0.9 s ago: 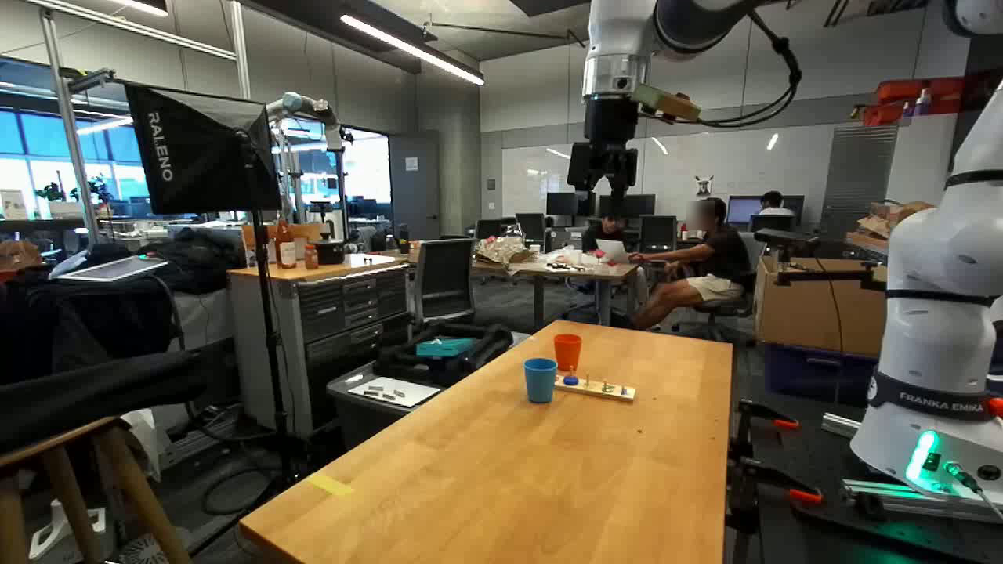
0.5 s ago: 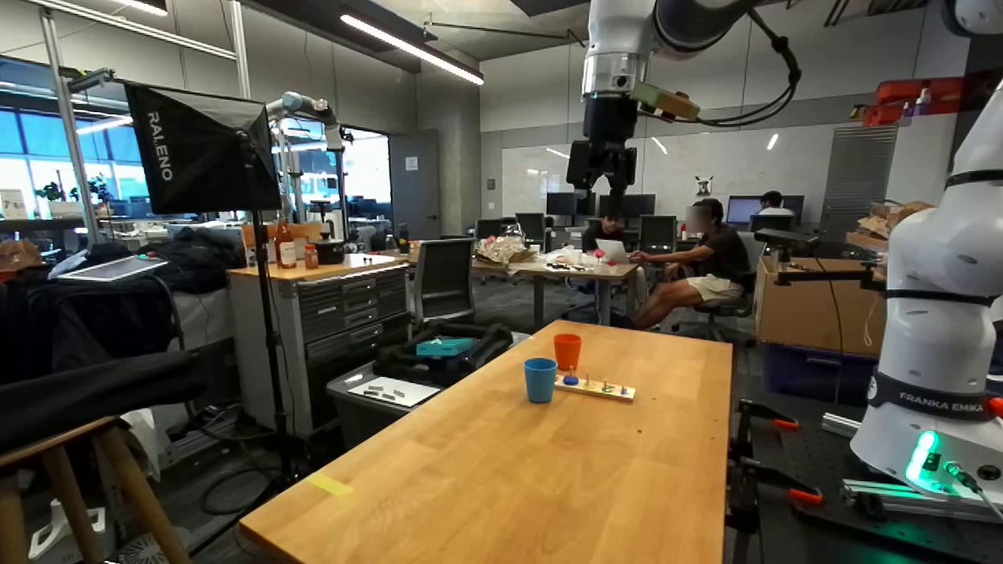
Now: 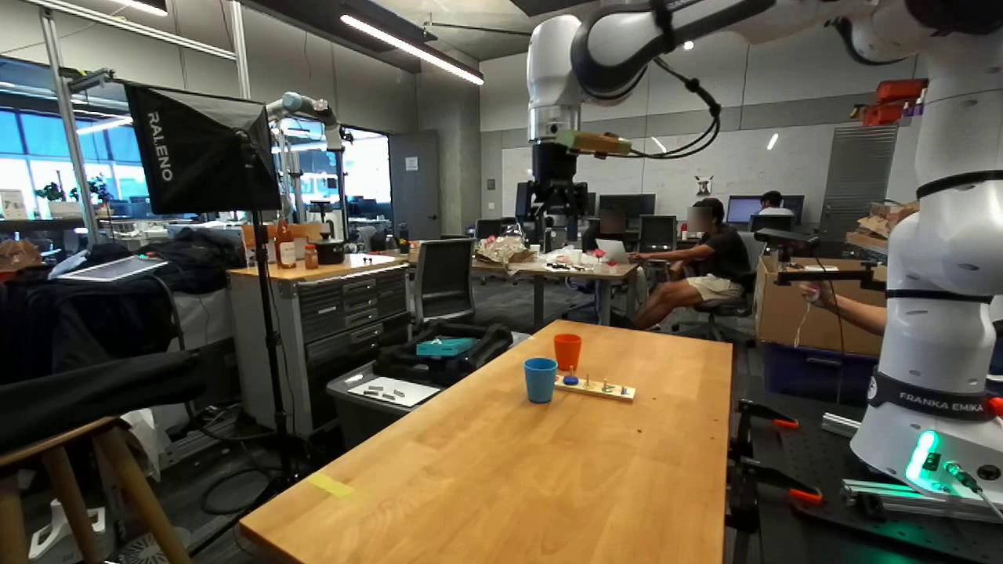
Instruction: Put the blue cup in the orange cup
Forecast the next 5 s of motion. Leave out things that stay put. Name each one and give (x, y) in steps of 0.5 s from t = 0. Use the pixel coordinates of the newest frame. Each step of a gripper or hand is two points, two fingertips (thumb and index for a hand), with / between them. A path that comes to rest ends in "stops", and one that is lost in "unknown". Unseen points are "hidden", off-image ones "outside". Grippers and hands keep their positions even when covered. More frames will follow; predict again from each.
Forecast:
blue cup: (541, 381) (541, 381) (541, 381) (541, 381) (541, 381) (541, 381) (541, 381) (541, 381) (539, 377) (541, 364) (549, 341)
human hand: (807, 284)/(799, 290) (797, 314)/(786, 321) (790, 334)/(778, 340) (789, 323)/(780, 325) (793, 283)/(784, 281) (795, 290)/(786, 291) (795, 293)/(785, 296) (795, 293)/(785, 296) (795, 280)/(785, 283) (800, 274)/(790, 278) (811, 281)/(801, 286)
gripper: (572, 240)/(538, 244) (542, 286)/(507, 294) (541, 317)/(507, 328) (539, 335)/(506, 347) (536, 340)/(503, 353) (547, 353)/(515, 366) (547, 367)/(515, 378) (545, 379)/(523, 387) (535, 384)/(532, 385) (514, 362)/(512, 362) (514, 327)/(513, 327)

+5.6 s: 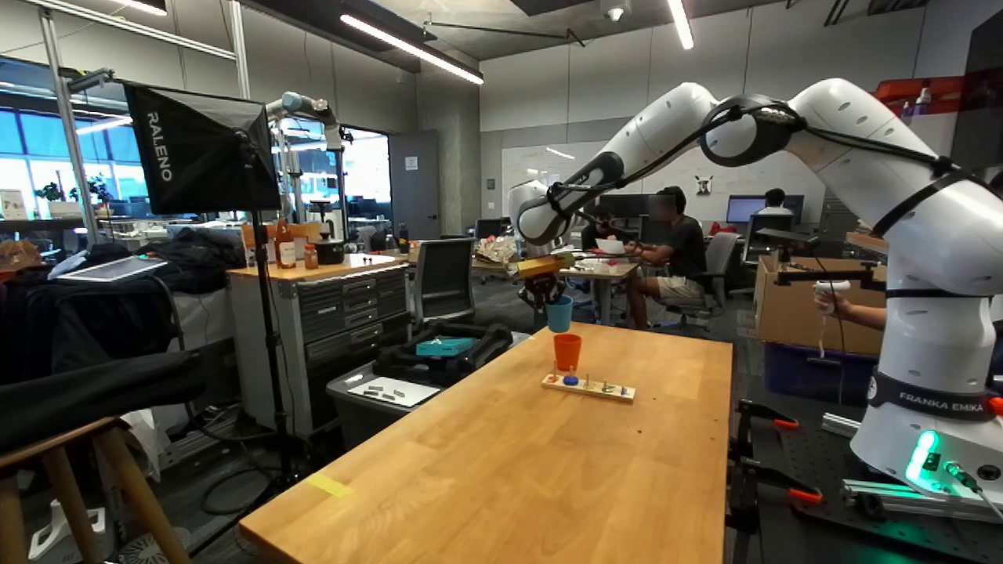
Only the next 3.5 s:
blue cup: (558, 313) (564, 323) (569, 345) stops
human hand: (824, 290)/(813, 296) (812, 306)/(801, 311) (812, 287)/(802, 291) (839, 257)/(829, 261) (839, 250)/(829, 254) (829, 244)/(819, 245) (827, 230)/(817, 232) (824, 218)/(815, 219)
gripper: (549, 319)/(547, 319) (557, 327)/(556, 328) (559, 335)/(552, 338) (565, 316)/(540, 326) (584, 277)/(559, 292) (571, 275)/(557, 291) (526, 283)/(514, 297) (511, 272)/(496, 282)

